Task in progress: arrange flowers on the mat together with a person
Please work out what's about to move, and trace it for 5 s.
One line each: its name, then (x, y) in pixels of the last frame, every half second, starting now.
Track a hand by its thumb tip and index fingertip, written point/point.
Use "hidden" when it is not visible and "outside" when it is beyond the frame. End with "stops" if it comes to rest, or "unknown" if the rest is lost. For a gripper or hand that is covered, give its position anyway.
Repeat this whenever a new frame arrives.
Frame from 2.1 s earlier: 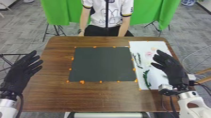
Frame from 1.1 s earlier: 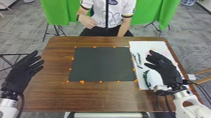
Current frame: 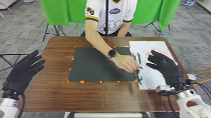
curved green leafy sprig: (139, 77) (88, 68) (84, 73) stops
right robot hand: (146, 64)/(151, 51) (144, 65)/(147, 53) (144, 64)/(147, 52) (144, 64)/(147, 52) (144, 64)/(147, 52) (148, 64)/(150, 52) (164, 64)/(165, 55) (173, 72)/(181, 68) (175, 80)/(185, 75) (174, 83)/(183, 78) (174, 85)/(182, 80)
human hand on the left: (139, 67)/(137, 71) (89, 62)/(86, 64) (84, 69)/(82, 70) (86, 49)/(83, 52) (88, 34)/(85, 37) (87, 36)/(84, 38) stops

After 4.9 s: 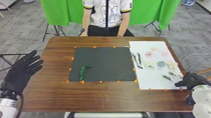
branched olive-green sprig: (173, 79) (173, 78) (172, 76) (171, 70) (139, 66) (106, 61) (100, 70) (96, 71) (95, 70) (97, 71) (98, 71)
left robot hand: (29, 61)/(36, 51) (29, 60)/(36, 50) (29, 60)/(36, 51) (29, 61)/(36, 51) (30, 62)/(36, 52) (30, 63)/(37, 53) (31, 63)/(38, 54) (33, 63)/(41, 53) (34, 63)/(42, 54) (34, 63)/(42, 54) (31, 63)/(39, 53)
right robot hand: (175, 85)/(183, 80) (173, 85)/(178, 81) (171, 84)/(173, 80) (171, 78)/(174, 74) (140, 72)/(142, 68) (110, 66)/(110, 62) (105, 75)/(103, 70) (99, 77)/(99, 72) (98, 76)/(97, 72) (96, 73)/(96, 67) (109, 65)/(105, 58)

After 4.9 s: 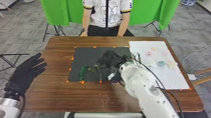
dark forked sprig: (137, 61) (137, 61) (137, 61) (137, 61) (130, 63) (118, 68) (117, 71) stops
left robot hand: (33, 63)/(41, 53) (25, 62)/(32, 52) (26, 62)/(33, 53) (27, 63)/(35, 54) (28, 63)/(35, 54) (28, 64)/(36, 54) (28, 64)/(36, 54) (29, 63)/(36, 54) (30, 64)/(37, 54) (31, 65)/(38, 55) (31, 65)/(38, 55)
right robot hand: (101, 67)/(97, 62) (139, 55)/(137, 45) (140, 62)/(140, 51) (141, 69)/(143, 57) (142, 72)/(146, 59) (143, 72)/(147, 60) (142, 72)/(146, 60) (142, 71)/(146, 59) (145, 66)/(147, 55) (148, 61)/(147, 50) (148, 66)/(148, 58)
human hand on the left: (87, 36)/(83, 38) (87, 36)/(83, 38) (110, 44)/(106, 46) (132, 52)/(129, 55) (134, 59)/(131, 62) (121, 65)/(119, 68) (119, 65)/(115, 68) (91, 33)/(88, 37) (84, 30)/(80, 33) (83, 35)/(80, 37) (83, 35)/(80, 37)

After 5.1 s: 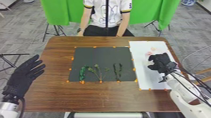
white flower: (150, 64) (150, 64) (121, 56) (84, 63) (71, 67) (71, 69) (74, 71) (75, 73) (75, 72) (77, 72) (77, 72)
left robot hand: (31, 65)/(39, 55) (30, 64)/(38, 55) (31, 66)/(39, 56) (34, 67)/(42, 58) (35, 66)/(43, 56) (35, 64)/(43, 55) (36, 64)/(44, 54) (36, 64)/(44, 54) (36, 64)/(44, 54) (35, 65)/(43, 55) (34, 67)/(41, 57)
right robot hand: (148, 67)/(149, 60) (149, 67)/(149, 61) (123, 59)/(120, 53) (83, 62)/(78, 58) (69, 66)/(64, 63) (69, 68)/(64, 65) (71, 70)/(66, 67) (72, 71)/(68, 69) (72, 69)/(68, 66) (71, 67)/(68, 60) (99, 47)/(92, 36)

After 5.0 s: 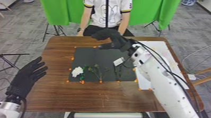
blue flower: hidden hidden hidden hidden hidden (144, 47) (97, 56) (86, 61) (87, 62) stops
right robot hand: (99, 47)/(92, 36) (120, 54)/(119, 42) (141, 60)/(146, 47) (151, 65)/(156, 53) (154, 66)/(158, 53) (153, 63)/(157, 50) (152, 63)/(156, 50) (150, 63)/(154, 50) (151, 62)/(155, 50) (159, 62)/(162, 50) (177, 60)/(179, 51)
human hand on the left: (83, 35)/(80, 37) (84, 35)/(81, 37) (85, 35)/(82, 37) (118, 40)/(115, 43) (153, 54)/(152, 57) (147, 51)/(150, 49) (98, 56)/(97, 57) (87, 46)/(83, 49) (88, 29)/(83, 32) (88, 35)/(83, 37) (89, 35)/(84, 37)

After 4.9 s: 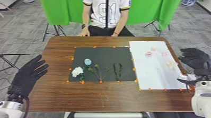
cream flower: (171, 65) (171, 65) (173, 65) (160, 60) (132, 60) (100, 61) hidden (90, 66) (91, 67) stops
right robot hand: (179, 58)/(180, 50) (172, 66)/(175, 56) (172, 69)/(173, 61) (159, 64)/(158, 57) (131, 62)/(128, 56) (99, 61)/(95, 57) (86, 64)/(82, 61) (88, 66)/(83, 61) (89, 66)/(84, 61) (91, 64)/(86, 57) (100, 52)/(96, 44)
human hand on the right: (110, 37)/(111, 40) (103, 32)/(102, 34) outside outside outside (111, 1)/(110, 0) (109, 26)/(109, 28) (108, 36)/(109, 39) stops

